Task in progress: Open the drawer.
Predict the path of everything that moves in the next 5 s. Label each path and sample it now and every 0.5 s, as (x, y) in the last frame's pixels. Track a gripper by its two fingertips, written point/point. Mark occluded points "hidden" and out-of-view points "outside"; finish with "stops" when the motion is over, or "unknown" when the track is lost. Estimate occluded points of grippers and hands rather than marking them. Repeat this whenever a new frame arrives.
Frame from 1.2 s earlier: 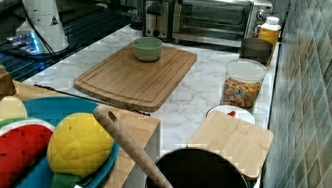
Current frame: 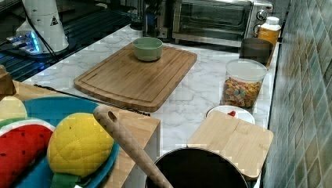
wooden drawer with black handle: (58, 138) (58, 138) (58, 138) (58, 138) (58, 138) (58, 138) (58, 138) (58, 138) (58, 138) (69, 127) (86, 109)
black robot gripper: (150, 35)/(166, 26) (118, 58)/(140, 47) (86, 80)/(115, 68) (79, 89)/(110, 76) (90, 89)/(119, 77) (98, 92)/(125, 80) (94, 106)/(121, 94) (89, 116)/(115, 105) (76, 112)/(106, 102) (81, 101)/(110, 93) (98, 86)/(124, 80)

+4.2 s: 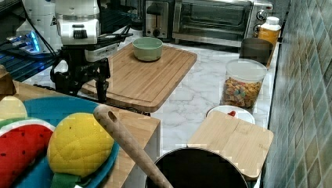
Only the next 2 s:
wooden drawer with black handle: (58, 138) (76, 120) (93, 102) (103, 93) (107, 89)
black robot gripper: (71, 110)/(102, 101) (88, 95)/(116, 88) (105, 80)/(129, 74) (115, 72)/(137, 67) (120, 68)/(142, 63)

